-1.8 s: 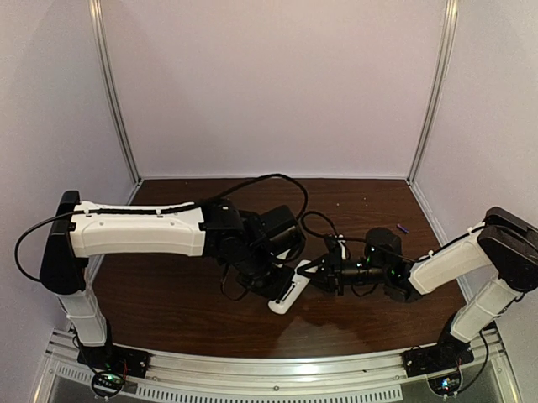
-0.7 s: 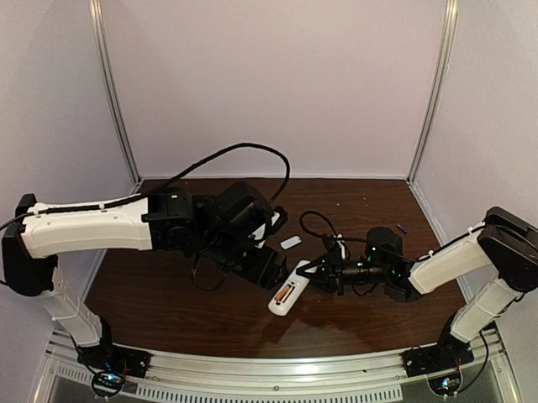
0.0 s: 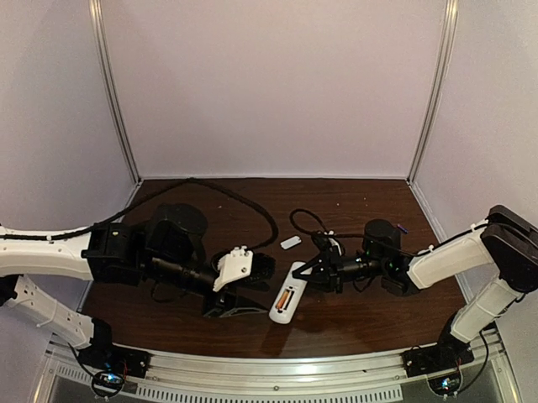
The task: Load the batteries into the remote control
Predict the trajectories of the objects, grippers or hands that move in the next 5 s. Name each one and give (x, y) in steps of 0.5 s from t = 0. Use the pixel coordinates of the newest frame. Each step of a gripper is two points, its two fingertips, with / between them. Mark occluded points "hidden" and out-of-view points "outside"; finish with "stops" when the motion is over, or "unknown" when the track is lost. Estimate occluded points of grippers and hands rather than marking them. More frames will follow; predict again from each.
white remote control: (290, 292) (288, 295) (285, 298) (282, 299) (282, 298) (280, 296) (280, 298) (283, 289) (284, 282) stops
orange battery: (282, 299) hidden hidden hidden hidden hidden (274, 308) (277, 298) (278, 292) hidden hidden
robot's left gripper: (268, 289)/(266, 310) (277, 311)/(273, 324) (280, 310)/(277, 322) (282, 312)/(279, 322) (282, 310)/(280, 317) (279, 309)/(278, 312) (278, 302)/(277, 303) (258, 245)/(267, 285) (269, 273)/(283, 287) (269, 273)/(287, 286) (270, 266)/(293, 279)
robot's right gripper: (294, 274)/(295, 279) (291, 278)/(292, 282) (288, 280)/(289, 284) (286, 281)/(286, 285) (284, 280)/(284, 284) (282, 278)/(283, 282) (282, 280)/(282, 284) (286, 272)/(287, 275) (287, 264)/(288, 267) stops

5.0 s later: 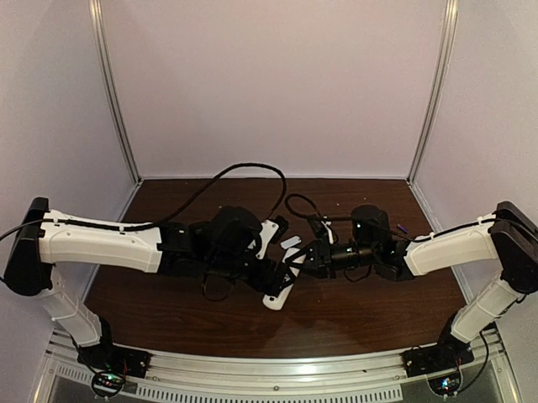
white remote control: (284, 280) (279, 281) (273, 283) (254, 296) stops
orange battery: hidden hidden (264, 292) (249, 301) stops
purple battery: (402, 228) (402, 228) (402, 228) hidden hidden (402, 228) (402, 229) (400, 231) (382, 230) (326, 232) (304, 269)
robot's left gripper: (271, 266)/(294, 279) (279, 270)/(295, 277) (268, 276)/(283, 282) (249, 289)/(264, 294) (246, 289)/(265, 295) (245, 285)/(271, 292) (246, 280)/(271, 289) (241, 262)/(267, 270) (227, 245)/(255, 255) (241, 233)/(254, 260) (267, 271)/(267, 291)
robot's right gripper: (287, 262)/(289, 265) (286, 262)/(289, 265) (302, 245)/(307, 253) (345, 222)/(356, 226) (385, 227)/(398, 229) (396, 220)/(409, 222) (402, 226)/(411, 227) (401, 230)/(405, 230) (378, 230)/(380, 231) (321, 240)/(323, 240) (306, 277)/(307, 278)

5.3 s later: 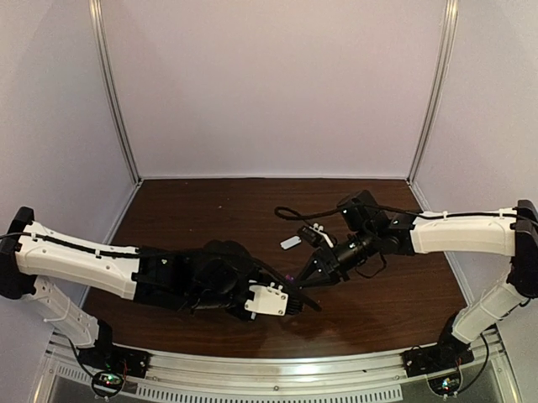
purple battery: (290, 280) hidden hidden hidden hidden (286, 232) (290, 237) (294, 242) stops
robot's left gripper: (277, 282)/(275, 295) (281, 281)/(278, 295) (283, 285)/(281, 294) (283, 290)/(282, 295) (282, 285)/(281, 289) (280, 242)/(282, 245) (288, 246)/(290, 249) (292, 249)/(294, 252) (290, 247)/(292, 249) (291, 248)/(293, 250) (293, 240)/(298, 247)
robot's right gripper: (296, 285)/(297, 286) (290, 292)/(291, 293) (289, 296)/(290, 297) (289, 298)/(290, 299) (292, 280)/(298, 284) (311, 220)/(313, 222) (296, 214)/(297, 213) (293, 232)/(294, 231) (293, 235)/(294, 234) stops

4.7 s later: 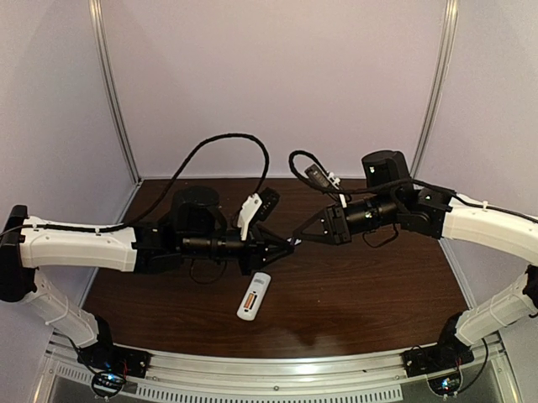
purple battery: (293, 242) (295, 241) (293, 243) (263, 267) (244, 262) (242, 276) (252, 295) hidden hidden hidden hidden
robot's left gripper: (291, 247)/(293, 250) (294, 242)/(298, 247) (294, 246)/(295, 248) (260, 271)/(262, 272) (236, 257)/(239, 258) (240, 279)/(243, 280) (251, 296)/(254, 297) (255, 294)/(258, 294) (254, 294)/(257, 295) (254, 296)/(257, 298) (251, 295)/(261, 298)
robot's right gripper: (294, 235)/(295, 235) (294, 238)/(295, 237) (292, 240)/(295, 238) (303, 229)/(309, 229) (308, 216)/(329, 212) (298, 247)/(318, 246) (291, 254)/(309, 254) stops

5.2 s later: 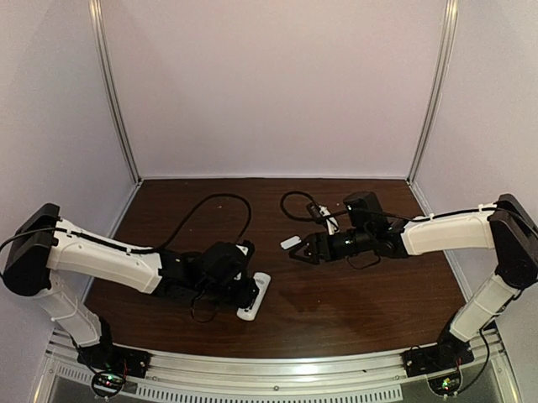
robot's left gripper: (247, 288)/(258, 291) (211, 297)/(225, 301) (221, 307)/(235, 309) (226, 310)/(239, 312) stops
robot's right gripper: (290, 255)/(304, 254) (268, 267)/(274, 265) (257, 292)/(261, 288) (256, 291)/(259, 288) (254, 290)/(257, 286) (256, 291)/(259, 288) (256, 291)/(259, 287) (257, 294)/(260, 289) (254, 291)/(258, 287) (254, 295)/(256, 292) (255, 296)/(257, 292)

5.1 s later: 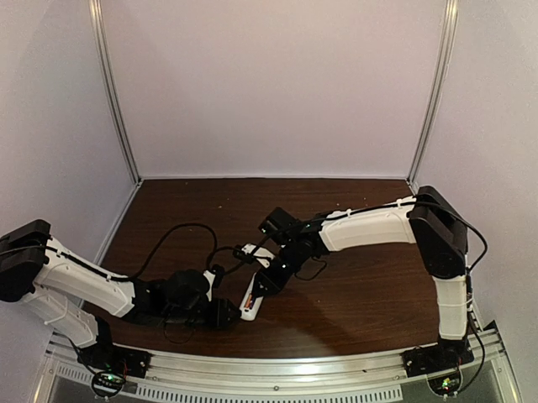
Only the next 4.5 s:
robot's left gripper: (228, 312)/(240, 312) (228, 312)/(241, 312) (229, 311)/(241, 312) (229, 311)/(241, 312) (229, 311)/(241, 312) (230, 311)/(242, 312) (230, 311)/(242, 312) (224, 298)/(239, 300) (236, 289)/(253, 291) (245, 281)/(250, 283)
robot's right gripper: (254, 295)/(257, 291) (251, 287)/(255, 283) (252, 294)/(255, 290) (254, 294)/(255, 292) (254, 295)/(255, 293) (257, 297)/(258, 296) (257, 298)/(258, 296) (254, 287)/(258, 281) (276, 272)/(281, 270) (281, 266)/(285, 265)

